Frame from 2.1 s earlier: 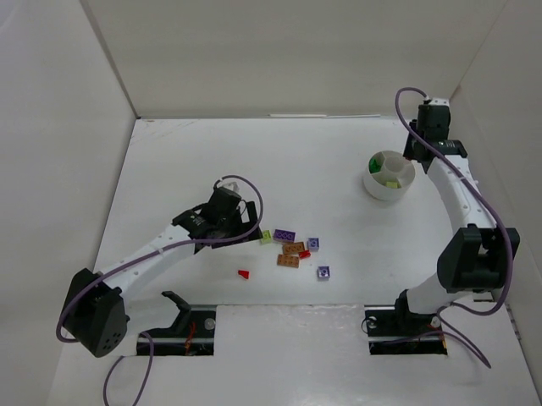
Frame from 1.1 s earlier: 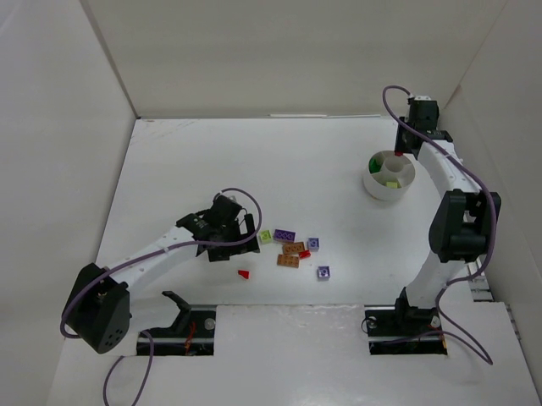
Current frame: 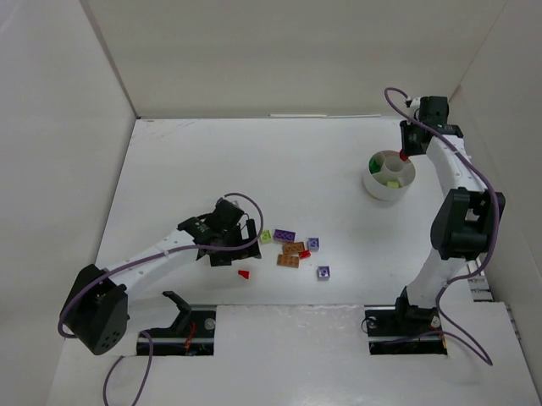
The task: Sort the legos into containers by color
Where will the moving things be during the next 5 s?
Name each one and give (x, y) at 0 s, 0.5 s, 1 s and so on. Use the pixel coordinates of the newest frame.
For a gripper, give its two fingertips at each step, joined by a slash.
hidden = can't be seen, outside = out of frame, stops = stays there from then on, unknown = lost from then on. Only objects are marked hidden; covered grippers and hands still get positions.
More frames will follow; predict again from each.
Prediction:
small red lego: (403, 156) (392, 155) (386, 156) hidden hidden hidden hidden hidden hidden hidden hidden
red wedge lego: (244, 274) (244, 274) (244, 274) (244, 274) (244, 274) (244, 274) (242, 295) hidden hidden hidden hidden
robot's left gripper: (232, 262)/(259, 256) (232, 262)/(259, 256) (232, 263)/(260, 257) (228, 249)/(256, 239) (212, 254)/(235, 234) (193, 253)/(211, 227) (189, 251)/(207, 225) (191, 248)/(209, 222) (194, 250)/(214, 225) (198, 248)/(219, 224) (199, 247)/(220, 224)
robot's right gripper: (406, 152)/(413, 151) (401, 154)/(408, 153) (398, 156)/(408, 154) (340, 154)/(354, 146) (266, 262)/(271, 246) (243, 279)/(247, 265) (242, 267)/(242, 267) (234, 293)/(236, 279) (233, 295)/(242, 282) (234, 302)/(243, 291) (230, 302)/(238, 290)

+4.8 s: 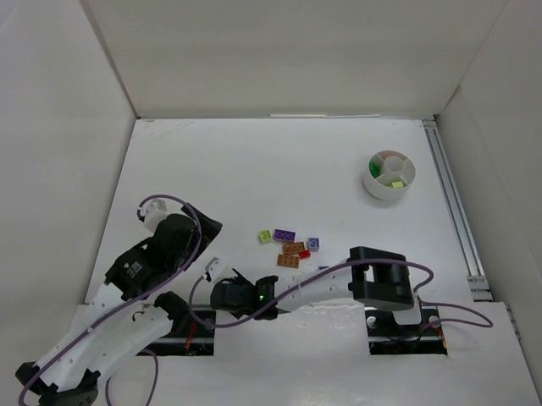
robot's left gripper: (199, 247)/(220, 224) (199, 247)/(220, 224) (200, 247)/(220, 223) (200, 245)/(221, 221) (206, 224)/(229, 202) (206, 183)/(229, 163) (210, 178)/(233, 160) (211, 177)/(234, 160) (213, 177)/(235, 160) (217, 207)/(240, 191) (214, 213)/(236, 197)
robot's right gripper: (231, 302)/(240, 291) (230, 302)/(235, 293) (227, 300)/(228, 298) (246, 277)/(248, 275) (313, 209)/(315, 208) (391, 159)/(393, 159) (403, 146)/(405, 146) (399, 151)/(403, 151) (392, 151)/(402, 151) (302, 221)/(310, 211) (296, 267)/(302, 255)

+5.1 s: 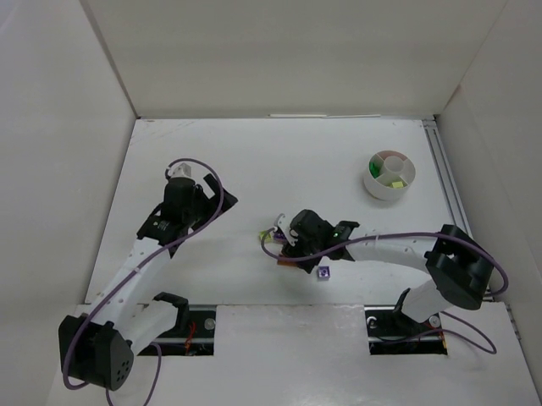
robot's left gripper: (213, 215)/(235, 199) (211, 216)/(234, 200) (212, 218)/(235, 202) (211, 218)/(235, 202) (211, 217)/(234, 201) (210, 217)/(234, 201) (209, 217)/(233, 202) (217, 195)/(242, 184) (221, 177)/(247, 169) (225, 170)/(250, 162) (227, 169)/(252, 161)
robot's right gripper: (298, 266)/(305, 254) (298, 260)/(306, 248) (302, 254)/(310, 243) (300, 260)/(307, 250) (304, 265)/(312, 255) (302, 261)/(309, 253) (305, 255)/(308, 252) (350, 177)/(354, 176) (401, 147)/(405, 147) (401, 146)/(404, 146) (398, 153)/(402, 153)

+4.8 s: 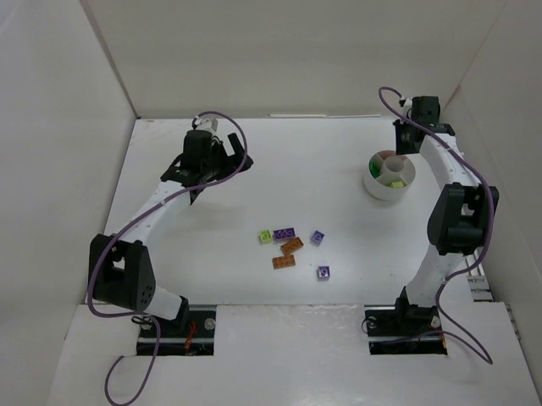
robot's left gripper: (226, 169)/(252, 161) (227, 169)/(252, 161) (231, 182)/(255, 174) (248, 221)/(274, 215) (238, 235)/(263, 228) (240, 233)/(266, 226) (240, 233)/(266, 226) (241, 233)/(267, 227) (254, 185)/(281, 182) (249, 183)/(275, 180) (248, 185)/(275, 182)
robot's right gripper: (399, 151)/(403, 150) (394, 153)/(404, 152) (364, 155)/(391, 149) (301, 223)/(327, 215) (299, 230)/(323, 229) (306, 235)/(326, 235) (311, 235)/(323, 236) (354, 197)/(366, 200) (411, 168)/(423, 172) (410, 170)/(423, 173) (404, 171)/(423, 175)

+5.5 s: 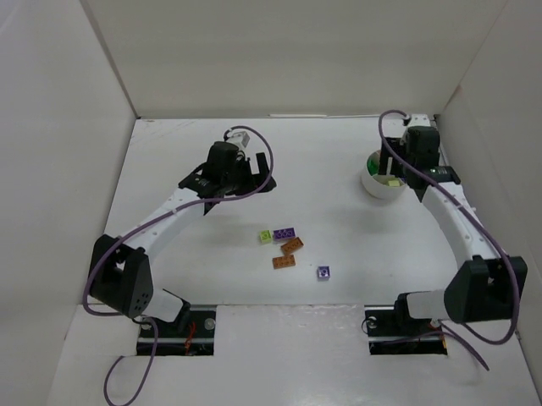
long purple lego: (284, 234) hidden hidden (283, 239) hidden hidden hidden hidden hidden (405, 174) (405, 174)
robot's left gripper: (248, 186)/(275, 184) (230, 213)/(256, 205) (221, 224)/(246, 213) (218, 227)/(245, 215) (219, 226)/(246, 215) (235, 208)/(261, 199) (242, 199)/(269, 192) (245, 198)/(271, 191) (244, 198)/(270, 191) (237, 212)/(263, 206) (239, 224)/(264, 217)
robot's right gripper: (381, 164)/(408, 164) (278, 238)/(292, 213) (275, 244)/(285, 221) (280, 234)/(284, 225) (299, 204)/(305, 197) (399, 154)/(409, 153) (408, 156)/(418, 158) (407, 157)/(421, 161) (399, 161)/(420, 167) (322, 238)/(348, 230) (317, 279)/(333, 273)

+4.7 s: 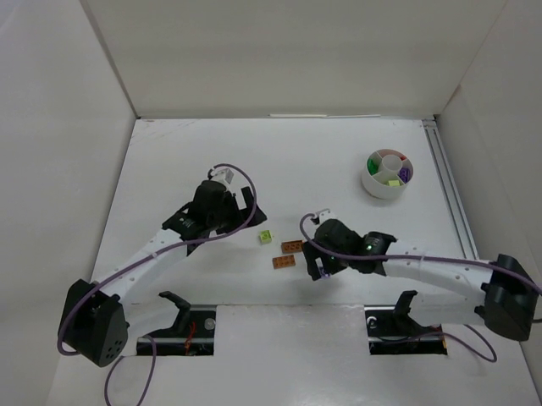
square purple lego: (324, 272) hidden hidden hidden hidden (405, 173) hidden hidden hidden hidden (405, 173)
lime green square lego: (265, 237) (265, 237) (265, 237) (265, 237) (265, 237) (265, 237) (265, 237) hidden hidden hidden (381, 166)
robot's left gripper: (239, 222)/(265, 216) (239, 223)/(264, 217) (240, 226)/(265, 221) (242, 227)/(268, 223) (244, 226)/(270, 221) (251, 228)/(277, 226) (254, 233)/(278, 229) (262, 238)/(274, 236) (279, 219)/(287, 218) (359, 164)/(366, 166) (380, 167)/(386, 169)
robot's right gripper: (309, 271)/(333, 260) (319, 273)/(329, 270) (359, 200)/(370, 201) (404, 171)/(414, 173) (403, 168)/(419, 171) (404, 165)/(421, 169) (404, 173)/(423, 177) (403, 177)/(424, 182) (406, 176)/(429, 182) (413, 171)/(447, 179) (423, 173)/(458, 182)

